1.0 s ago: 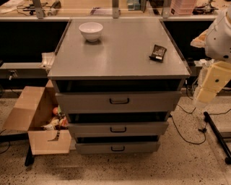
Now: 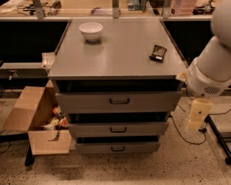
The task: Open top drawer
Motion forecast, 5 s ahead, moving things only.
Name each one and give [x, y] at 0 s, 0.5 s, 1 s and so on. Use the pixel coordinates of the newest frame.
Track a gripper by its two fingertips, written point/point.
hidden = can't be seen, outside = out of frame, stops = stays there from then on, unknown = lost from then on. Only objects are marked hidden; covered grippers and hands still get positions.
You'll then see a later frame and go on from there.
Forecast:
gray top drawer: [118, 96] [118, 96] [118, 96] [118, 96] [118, 96] [118, 96] [118, 96] [118, 98] [119, 102] [119, 104] [119, 105]
robot gripper with yellow fingers: [176, 77]/[192, 132] [163, 96]/[179, 146] [156, 101]/[171, 148] [153, 98]/[165, 141] [148, 92]/[162, 130] [147, 88]/[159, 124] [146, 88]/[155, 119] [146, 92]/[151, 114] [147, 99]/[149, 111] [146, 91]/[155, 122] [145, 92]/[159, 129]

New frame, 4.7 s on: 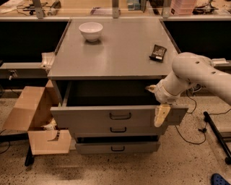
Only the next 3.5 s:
gray top drawer: [119, 105] [119, 105] [119, 105] [119, 106] [119, 109] [120, 116] stops
robot gripper with yellow fingers: [145, 88]/[157, 126] [145, 93]/[160, 131] [144, 98]/[162, 136] [144, 104]/[163, 140] [146, 111]/[161, 143] [154, 126]/[159, 139] [152, 121]/[166, 147] [148, 111]/[172, 154]

